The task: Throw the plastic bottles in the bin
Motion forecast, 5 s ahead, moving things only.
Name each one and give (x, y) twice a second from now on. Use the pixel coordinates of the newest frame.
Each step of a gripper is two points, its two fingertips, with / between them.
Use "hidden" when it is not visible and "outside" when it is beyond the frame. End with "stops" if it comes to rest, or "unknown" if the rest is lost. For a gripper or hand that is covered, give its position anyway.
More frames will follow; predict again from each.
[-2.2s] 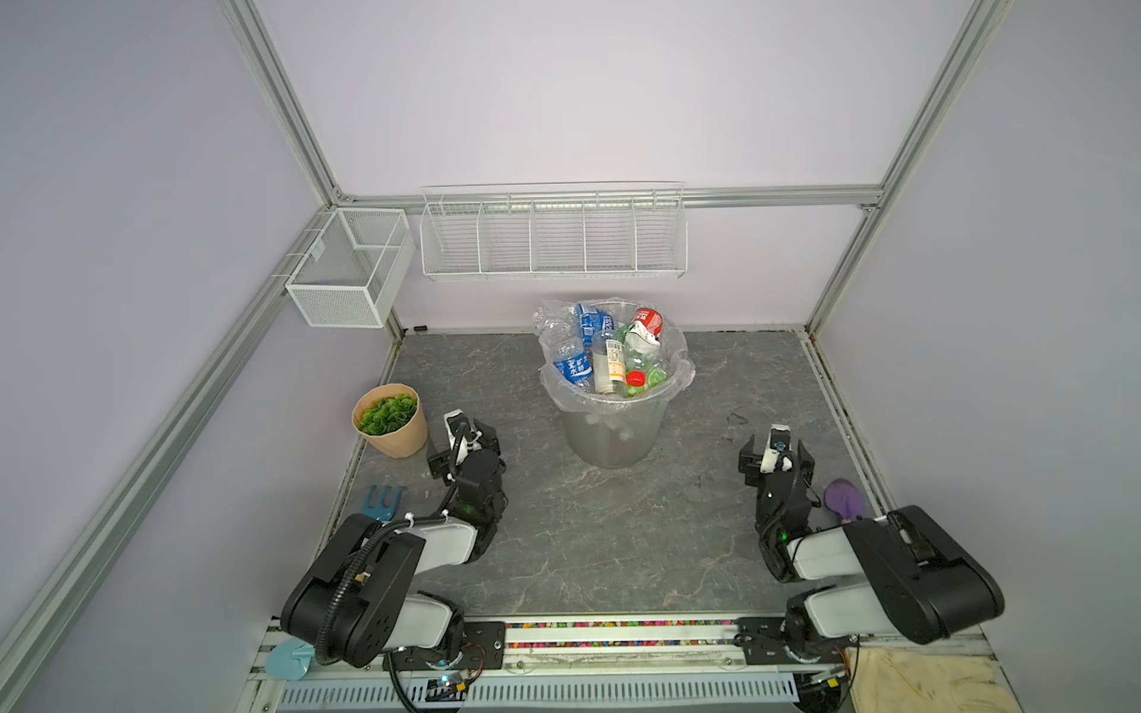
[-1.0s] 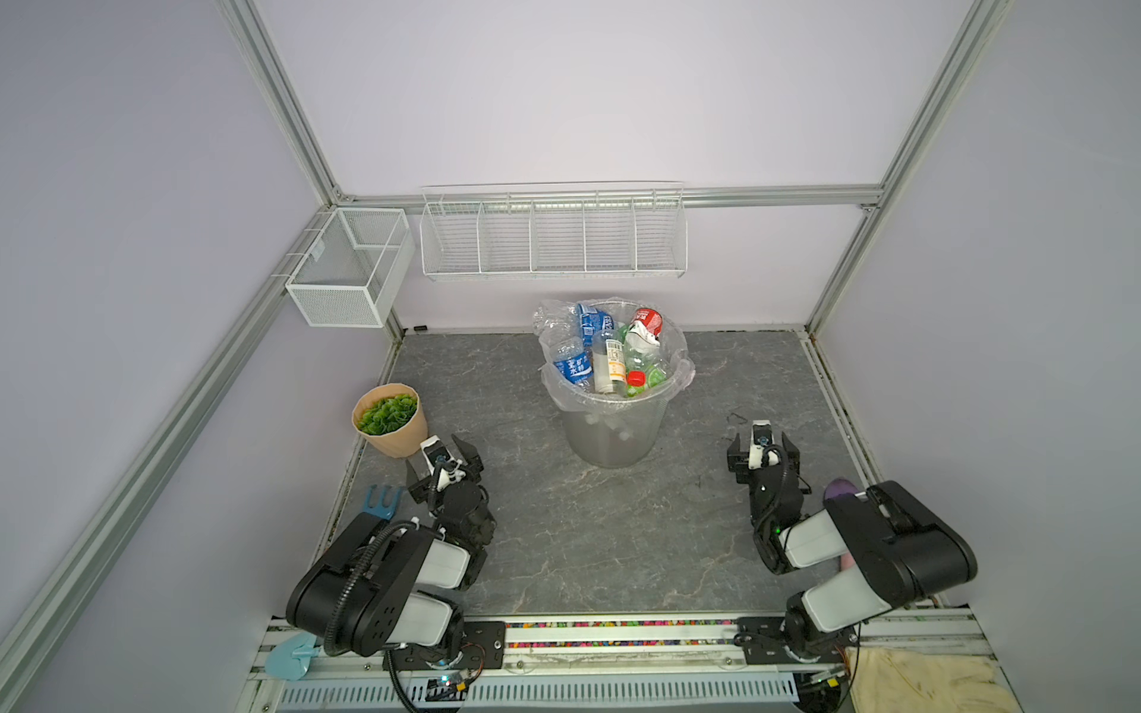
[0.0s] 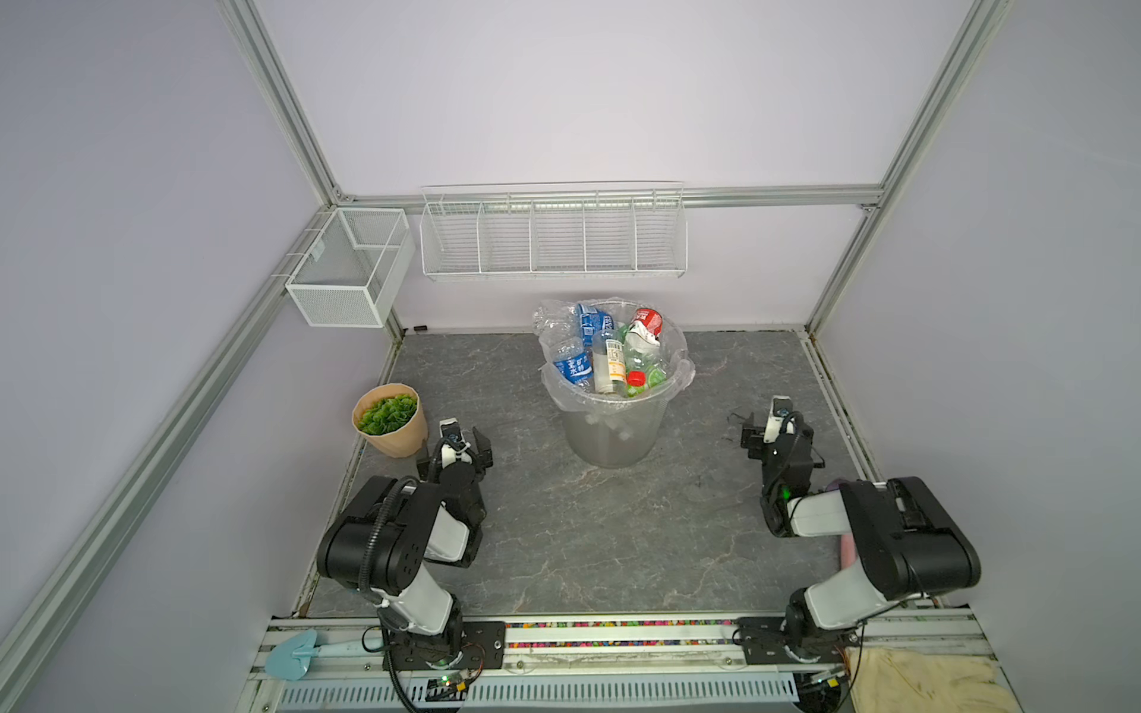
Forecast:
left gripper: (424, 438)/(474, 428) (415, 419)/(465, 405) (425, 418)/(476, 411) stops

